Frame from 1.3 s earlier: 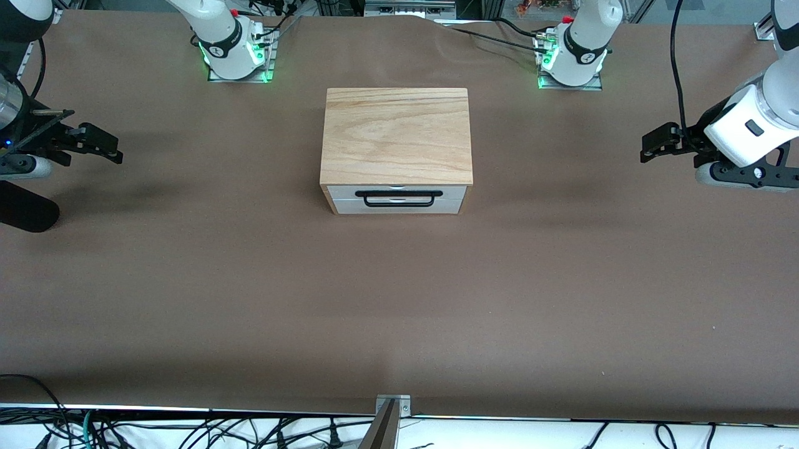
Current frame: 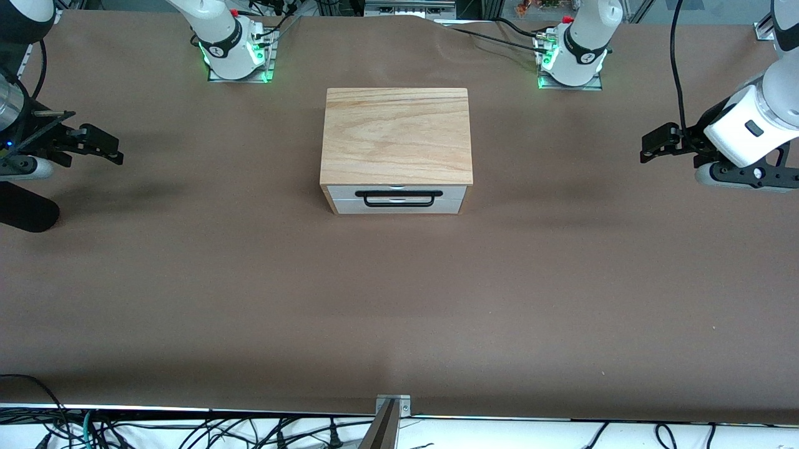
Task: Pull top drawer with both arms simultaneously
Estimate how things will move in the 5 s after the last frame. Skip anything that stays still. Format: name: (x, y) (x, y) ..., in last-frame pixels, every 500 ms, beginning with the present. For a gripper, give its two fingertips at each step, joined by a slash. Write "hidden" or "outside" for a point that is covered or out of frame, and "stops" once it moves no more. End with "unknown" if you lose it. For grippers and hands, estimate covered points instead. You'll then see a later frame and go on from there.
robot's left gripper: (643, 157)/(692, 162) (643, 157)/(692, 162) (643, 157)/(692, 162) (630, 164)/(676, 169) (559, 195)/(594, 201) (510, 207)/(535, 216) (480, 226)/(492, 239) (448, 219)/(454, 235) (434, 198)/(436, 216) (427, 193)/(427, 207) (424, 197)/(424, 201)
robot's right gripper: (72, 162)/(119, 160) (72, 162)/(119, 160) (72, 162)/(119, 160) (72, 162)/(119, 160) (86, 166)/(131, 163) (184, 182)/(216, 175) (294, 199)/(316, 193) (354, 210)/(372, 196) (364, 215)/(376, 200) (363, 212)/(369, 197) (371, 209)/(373, 199)

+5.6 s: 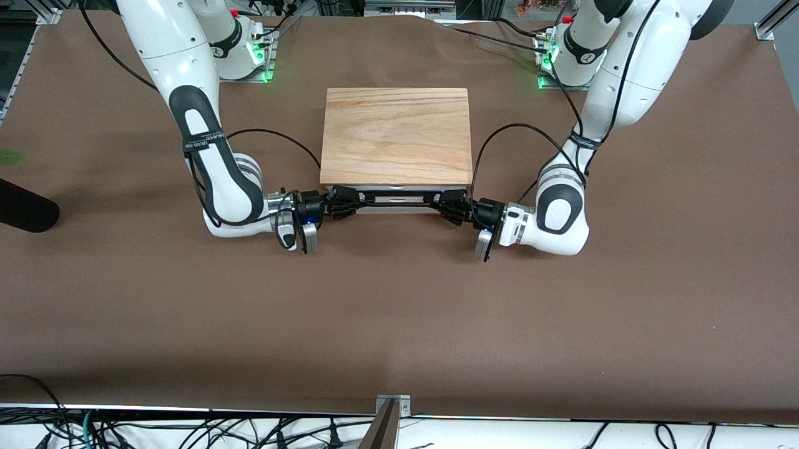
white-fronted wooden drawer with black handle: (396, 155) (396, 161) (396, 183) (396, 199) (396, 215) (396, 221) stops
robot's left gripper: (424, 198)/(424, 201) (423, 207)/(423, 210) (425, 228)/(426, 232) (425, 250)/(426, 253) (424, 263)/(425, 267) (430, 276)/(432, 280) (444, 285)/(449, 297) (448, 285)/(455, 298) (485, 280)/(502, 298) (559, 270)/(587, 293) (618, 256)/(658, 283)
robot's right gripper: (373, 200)/(374, 197) (372, 208)/(373, 205) (373, 230)/(374, 227) (372, 251)/(373, 248) (371, 264)/(371, 261) (368, 270)/(369, 266) (357, 274)/(360, 260) (336, 277)/(345, 260) (286, 272)/(308, 252) (190, 249)/(223, 227) (105, 211)/(146, 191)

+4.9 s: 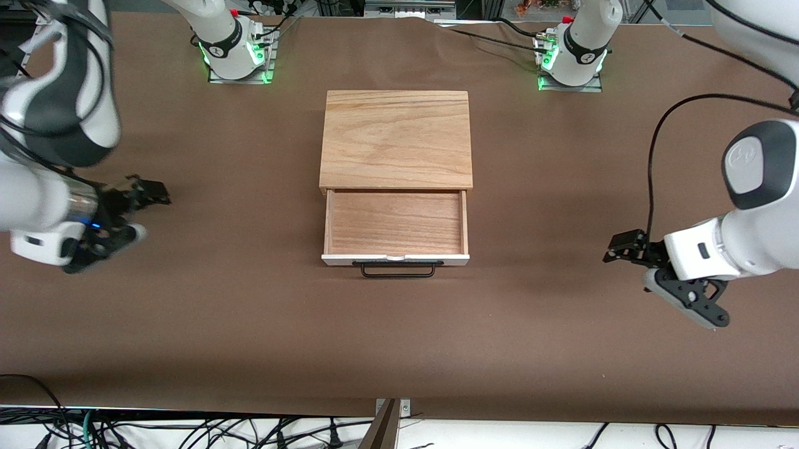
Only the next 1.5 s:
robot's left gripper: (609, 258)/(646, 285) (687, 228)/(743, 255) (685, 185)/(742, 193) (663, 151)/(716, 155)
robot's right gripper: (123, 219)/(162, 199) (82, 157)/(130, 152) (76, 149)/(122, 150) (84, 153)/(129, 154)

